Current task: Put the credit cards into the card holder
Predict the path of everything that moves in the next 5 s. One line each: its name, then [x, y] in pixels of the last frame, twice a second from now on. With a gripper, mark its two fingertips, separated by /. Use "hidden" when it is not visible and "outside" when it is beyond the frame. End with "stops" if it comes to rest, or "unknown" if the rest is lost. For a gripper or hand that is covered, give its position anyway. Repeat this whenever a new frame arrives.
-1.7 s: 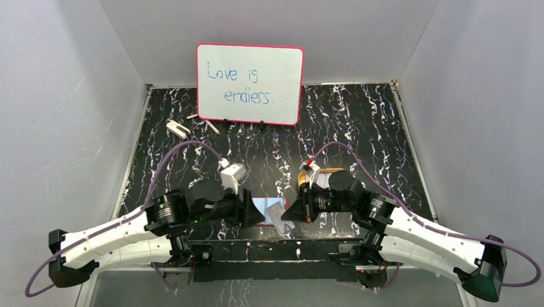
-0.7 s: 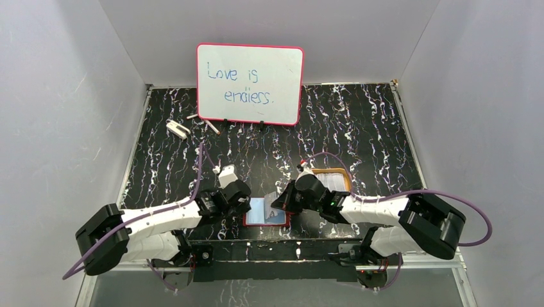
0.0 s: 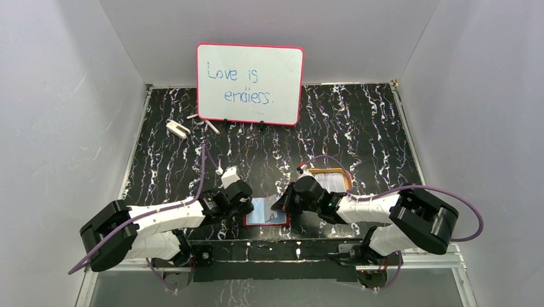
robot's left gripper: [251, 206]/[252, 205] [247, 207]/[248, 207] [240, 210]/[242, 210] stops

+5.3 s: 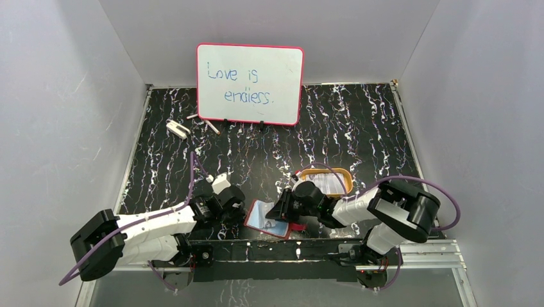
red card holder: [269, 219] [282, 222] [286, 223] [286, 222] [283, 221] [271, 217] [262, 212] [256, 211] stops
silver credit card: [270, 217] [283, 220] [287, 220] [286, 220] [284, 220] [273, 216] [265, 211] [259, 209] stops
robot's left gripper: [243, 213]/[245, 212] [242, 214]/[244, 213] [249, 214]/[254, 213] [266, 220]/[274, 220] [270, 220]/[271, 220] [254, 218]/[256, 217] [246, 217]/[247, 215] [239, 217]/[242, 215] [226, 216]/[235, 212] [222, 219]/[232, 216] [231, 215]/[236, 213]
robot's right gripper: [267, 215]/[269, 216] [272, 217]/[283, 220] [278, 219]/[288, 220] [276, 218]/[283, 219] [273, 218]/[284, 219] [265, 211]/[278, 212] [265, 212]/[271, 212] stops

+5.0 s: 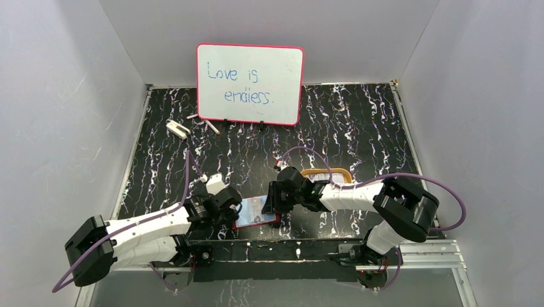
robot's left gripper: [231, 215]/[236, 213] [232, 215]/[237, 213] [232, 215]/[237, 213] [232, 215]/[237, 213] [232, 215]/[237, 213] [231, 216]/[237, 214] [226, 216]/[233, 214] [229, 211]/[235, 209] [241, 205]/[247, 204] [247, 209]/[252, 208] [245, 212]/[250, 211]
robot's right gripper: [262, 211]/[266, 211] [258, 207]/[264, 207] [259, 209]/[263, 209] [259, 210]/[261, 210] [254, 210]/[256, 209] [250, 211]/[254, 211] [248, 207]/[257, 207] [253, 207]/[257, 207] [264, 206]/[272, 205] [268, 210]/[276, 210] [261, 208]/[268, 207]

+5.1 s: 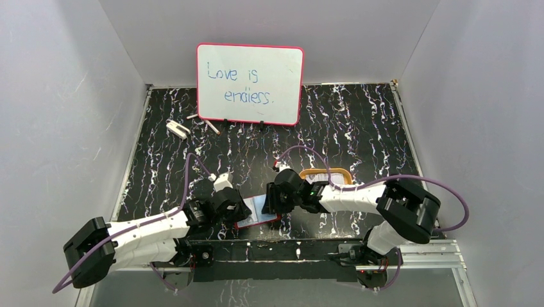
robot's left gripper: [245, 213]/[250, 211] [245, 213]/[250, 212] [245, 213]/[250, 212] [244, 214]/[249, 212] [244, 214]/[249, 212] [244, 214]/[248, 212] [243, 214]/[247, 213] [239, 208]/[246, 205] [243, 202]/[251, 199] [244, 199]/[255, 196] [248, 199]/[252, 198]
robot's right gripper: [262, 211]/[270, 210] [263, 210]/[271, 210] [256, 211]/[264, 211] [265, 207]/[273, 207] [265, 210]/[274, 210] [264, 212]/[266, 212] [258, 212]/[260, 212] stops

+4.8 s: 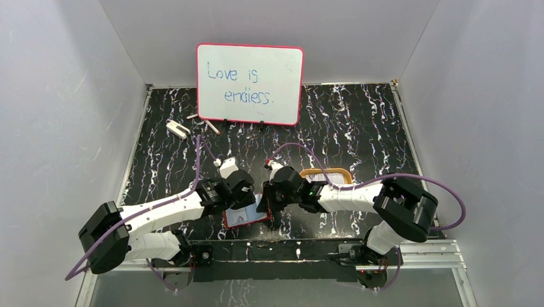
red card holder: [247, 211] [247, 211] [247, 211] [247, 211] [247, 211] [247, 211] [246, 211] [245, 211] [247, 211] [254, 209] [261, 208]
silver credit card: [237, 213] [237, 213] [237, 213] [237, 213] [237, 213] [237, 213] [236, 213] [235, 213] [236, 213] [244, 212] [251, 211]
robot's left gripper: [246, 200]/[253, 197] [250, 199]/[251, 198] [250, 196]/[251, 195] [240, 198]/[242, 197] [239, 204]/[242, 203] [234, 211]/[236, 210] [237, 210]/[239, 209] [231, 212]/[235, 210] [223, 209]/[230, 206] stops
robot's right gripper: [257, 209]/[257, 209] [257, 210]/[257, 210] [251, 207]/[260, 205] [254, 206]/[262, 204] [255, 212]/[263, 211] [255, 214]/[263, 213] [251, 214]/[255, 214] [246, 214]/[251, 214] [243, 210]/[243, 210] [257, 206]/[257, 206] [264, 208]/[264, 208]

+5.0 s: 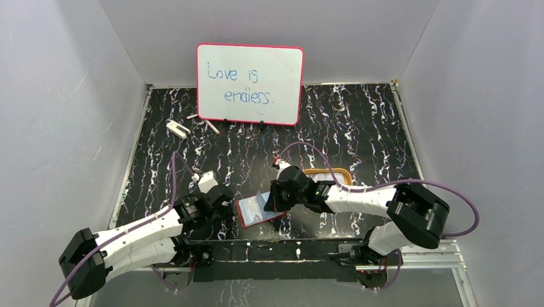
robot's left gripper: [227, 211]/[234, 208] [225, 211]/[232, 208] [223, 202]/[232, 198] [234, 200]/[244, 197] [244, 195]/[254, 192] stops
robot's right gripper: [265, 208]/[265, 208] [246, 215]/[252, 213] [246, 207]/[258, 201] [319, 159]/[326, 161] [315, 176]/[331, 179] [315, 181]/[331, 182] [322, 180]/[330, 180] [328, 181]/[340, 181] [317, 180]/[331, 180] [315, 181]/[330, 179] [324, 180]/[331, 179]

